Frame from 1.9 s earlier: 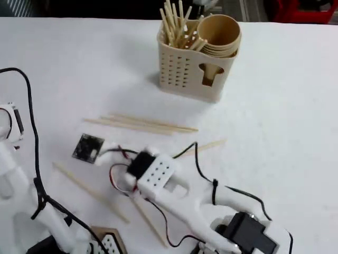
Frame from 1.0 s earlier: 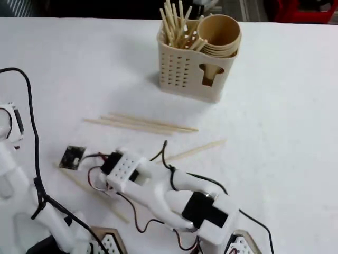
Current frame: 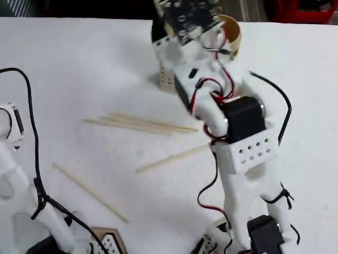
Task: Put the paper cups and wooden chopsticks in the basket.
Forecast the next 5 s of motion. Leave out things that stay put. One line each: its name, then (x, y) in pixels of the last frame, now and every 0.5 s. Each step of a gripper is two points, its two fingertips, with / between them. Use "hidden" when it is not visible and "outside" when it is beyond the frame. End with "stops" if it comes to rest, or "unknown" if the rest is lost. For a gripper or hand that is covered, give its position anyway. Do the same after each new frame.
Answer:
wooden chopstick: (166, 35) (176, 31) (176, 37) (175, 41) stops
wooden chopstick: (127, 127) (127, 127) (127, 127) (127, 127) (127, 127) (127, 127) (127, 127) (127, 127) (125, 135) (117, 138) (115, 128)
wooden chopstick: (145, 125) (145, 125) (145, 125) (145, 125) (145, 125) (145, 125) (145, 125) (145, 125) (146, 132) (140, 135) (149, 112)
wooden chopstick: (154, 122) (154, 122) (154, 122) (154, 122) (154, 122) (154, 122) (154, 122) (154, 122) (155, 131) (149, 133) (157, 110)
left gripper: (19, 137)/(7, 139) (19, 137)/(7, 139) (19, 137)/(7, 139) (29, 128)/(17, 128) (74, 119)/(61, 113) (130, 118)/(118, 102) (152, 128)/(146, 110) (156, 134)/(152, 116) (160, 134)/(157, 128) (156, 137)/(154, 132) (157, 114)/(155, 109)
right gripper: (158, 25)/(163, 23) (170, 15)/(174, 13) (168, 23)/(177, 19) (181, 58)/(195, 53) (210, 100)/(225, 97) (238, 133)/(254, 134) (241, 148)/(256, 150) (241, 148)/(256, 150) (240, 149)/(255, 151) (244, 148)/(259, 151) (245, 148)/(260, 151)

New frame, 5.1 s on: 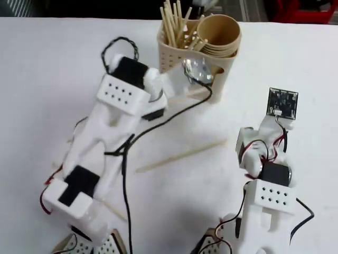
wooden chopstick: (91, 193) (91, 193) (91, 193) (91, 193) (91, 193) (91, 193) (91, 193) (91, 193) (91, 193) (88, 196) (86, 200)
wooden chopstick: (181, 156) (181, 156) (181, 156) (181, 156) (181, 156) (181, 156) (181, 156) (181, 156) (181, 156) (178, 147) (175, 138)
wooden chopstick: (115, 125) (118, 138) (121, 151) (123, 161) (123, 161) (123, 161) (123, 161) (123, 161) (123, 161) (124, 156) (126, 152)
wooden chopstick: (151, 106) hidden hidden hidden hidden hidden (178, 40) stops
wooden chopstick: (160, 104) hidden hidden hidden hidden hidden (182, 42) stops
left gripper: (158, 108)/(156, 103) (165, 80)/(162, 75) (173, 51)/(169, 47) (178, 32)/(173, 28) (174, 57)/(167, 49) (171, 81)/(162, 69) (168, 107)/(157, 92) (166, 138)/(157, 121) (165, 170)/(157, 150) (162, 160)/(156, 145) (160, 149)/(156, 139)

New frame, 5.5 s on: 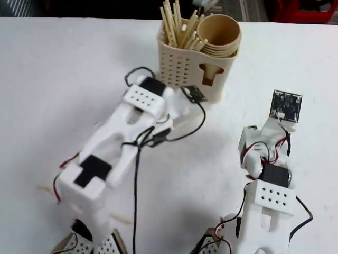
wooden chopstick: (172, 130) (186, 73) (178, 33) hidden hidden hidden (177, 41) stops
wooden chopstick: (127, 147) (135, 102) hidden hidden hidden hidden (173, 45) stops
left gripper: (157, 139)/(155, 134) (162, 92)/(158, 87) (174, 40)/(170, 37) (185, 25)/(180, 22) (187, 30)/(176, 25) (162, 37)/(148, 31) (99, 48)/(83, 43) (59, 91)/(43, 90) (40, 111)/(25, 111) (37, 114)/(22, 115) (36, 115)/(21, 116)
right gripper: (248, 148)/(262, 151) (248, 148)/(262, 151) (248, 148)/(262, 151) (248, 148)/(262, 151) (248, 148)/(262, 151) (248, 148)/(262, 151) (248, 148)/(262, 151) (186, 155)/(199, 149) (146, 178)/(156, 167) (119, 211)/(126, 198) (107, 223)/(112, 209)

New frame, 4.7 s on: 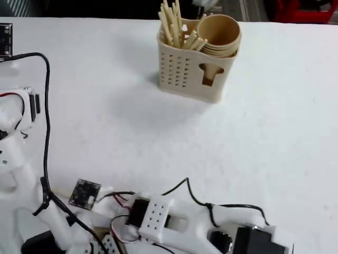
wooden chopstick: (86, 205) (86, 205) (86, 205) (91, 204) (121, 175) (160, 162) (174, 165) (167, 159) (164, 154) (172, 130) (182, 87)
left gripper: (36, 115)/(21, 116) (36, 115)/(21, 116) (36, 115)/(21, 116) (36, 115)/(21, 116) (39, 117)/(24, 118) (56, 127)/(41, 126) (74, 148)/(60, 147) (83, 160)/(71, 159) stops
right gripper: (109, 224)/(114, 211) (106, 221)/(111, 208) (103, 219)/(109, 206) (106, 213)/(108, 208) (136, 189)/(139, 185) (181, 182)/(185, 177) (192, 181)/(196, 177) (167, 163)/(171, 159) (160, 155)/(165, 151) (169, 130)/(173, 126) (179, 83)/(184, 80)

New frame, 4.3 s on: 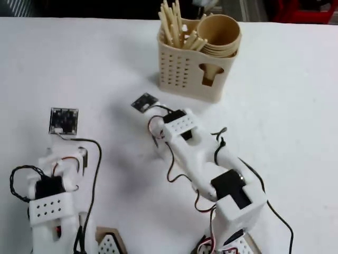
wooden chopstick: (168, 148) (178, 104) (188, 60) (195, 27) (186, 38) (182, 41) stops
left gripper: (83, 160)/(71, 159) (84, 160)/(71, 159) (84, 160)/(72, 159) (85, 160)/(72, 159) (85, 160)/(72, 159) (85, 160)/(73, 158) (84, 161)/(73, 158) (82, 158)/(74, 156) (91, 153)/(85, 150) (95, 152)/(90, 150) (96, 154)/(91, 152)
right gripper: (165, 149)/(169, 145) (175, 102)/(180, 99) (186, 55)/(191, 52) (193, 18)/(198, 17) (187, 26)/(197, 24) (208, 58)/(223, 56) (229, 92)/(244, 90) (221, 115)/(233, 114) (216, 134)/(226, 134) (213, 149)/(221, 149) (211, 163)/(218, 162)

